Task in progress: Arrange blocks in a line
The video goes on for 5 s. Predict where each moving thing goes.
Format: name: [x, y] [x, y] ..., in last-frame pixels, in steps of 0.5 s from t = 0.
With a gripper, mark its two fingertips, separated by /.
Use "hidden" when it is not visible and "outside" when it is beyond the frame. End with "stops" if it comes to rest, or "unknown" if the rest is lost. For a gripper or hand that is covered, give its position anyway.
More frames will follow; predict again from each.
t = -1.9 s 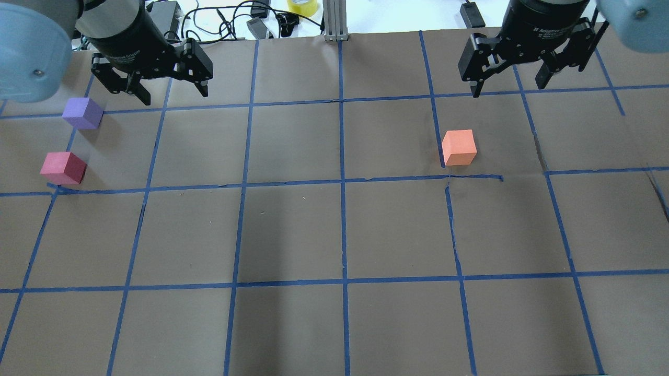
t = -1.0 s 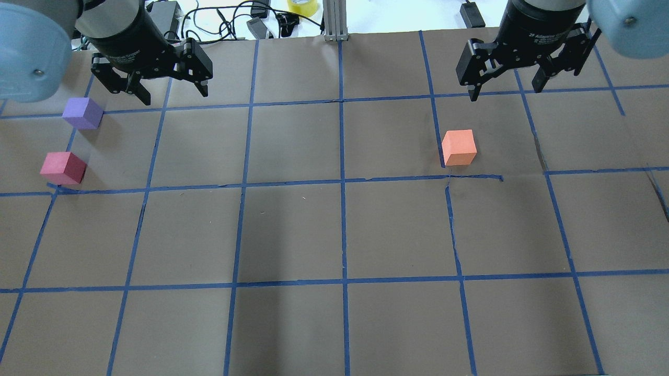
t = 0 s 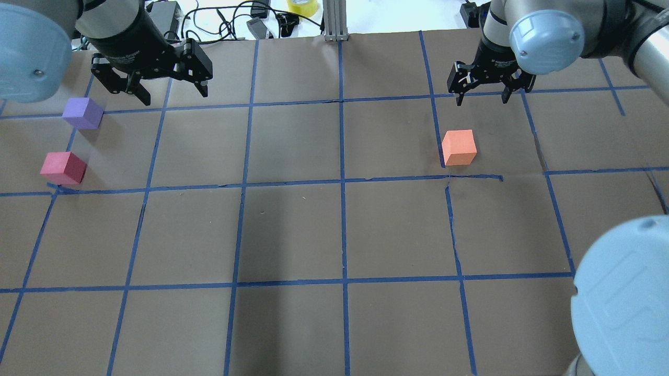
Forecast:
orange block: [459, 147] [459, 147] [459, 147] [449, 144] [402, 134] [363, 136] [333, 146] [331, 148] [330, 150] stops
robot's right gripper: [461, 103]/[502, 101] [448, 121]/[485, 121] [446, 143]/[480, 143] [450, 139]/[472, 139] [407, 120]/[429, 120] [344, 133]/[365, 134] [325, 145]/[346, 144] [323, 147]/[344, 146] [322, 148]/[343, 147] [322, 152]/[342, 151] [318, 153]/[342, 153]

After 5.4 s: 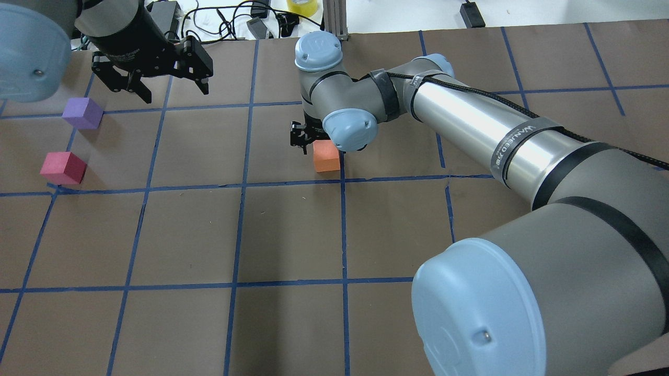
orange block: [326, 154] [326, 154] [326, 154] [326, 154] [326, 154] [326, 154] [326, 154] [326, 154] [326, 154] [324, 154] [310, 142]
robot's left gripper: [153, 99]/[205, 90] [153, 99]/[205, 90] [153, 99]/[205, 90] [153, 99]/[205, 91] [153, 99]/[205, 91] [166, 94]/[215, 84] [242, 93]/[284, 86] [292, 123]/[329, 122] [302, 141]/[337, 141] [306, 146]/[337, 145] [308, 142]/[327, 140]
robot's right gripper: [310, 151]/[346, 150] [324, 130]/[362, 129] [395, 99]/[442, 99] [445, 106]/[504, 101] [468, 95]/[527, 92] [476, 78]/[535, 74] stops

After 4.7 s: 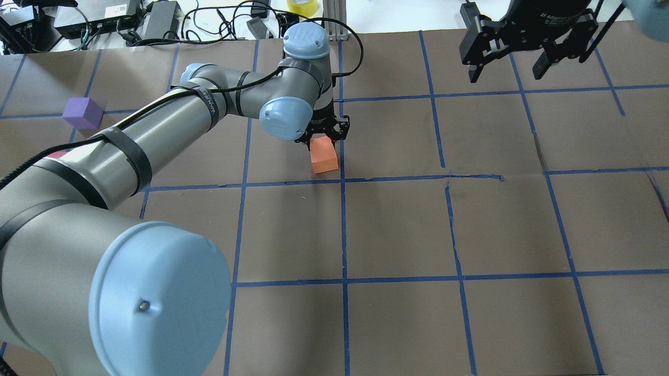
orange block: [323, 155] [299, 132] [208, 102] [127, 103] [70, 115] [51, 127] [56, 133] [66, 140] [71, 143] stops
robot's left gripper: [310, 147]/[333, 146] [290, 128]/[310, 124] [199, 94]/[216, 89] [115, 96]/[133, 92] [62, 108]/[80, 106] [45, 120]/[62, 119] [52, 127]/[68, 128] [61, 132]/[76, 133] [69, 137]/[84, 137] [69, 138]/[86, 139] [58, 122]/[89, 123]

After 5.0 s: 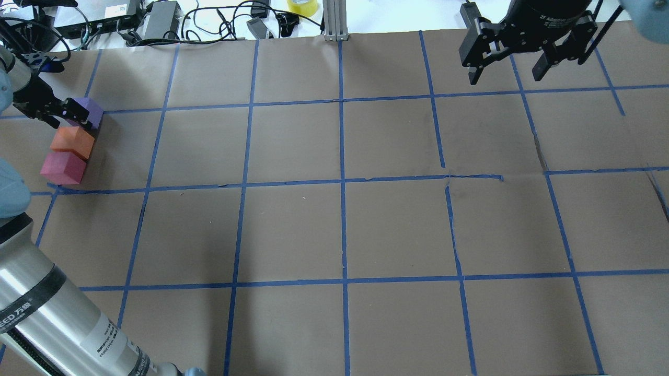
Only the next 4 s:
robot's left gripper: [58, 121]/[89, 123] [49, 114]/[83, 116] [46, 110]/[88, 108] [59, 104]/[109, 102] [99, 110]/[151, 108] [123, 126]/[176, 121] [136, 136]/[191, 130] [151, 140]/[205, 134] [153, 141]/[207, 135]

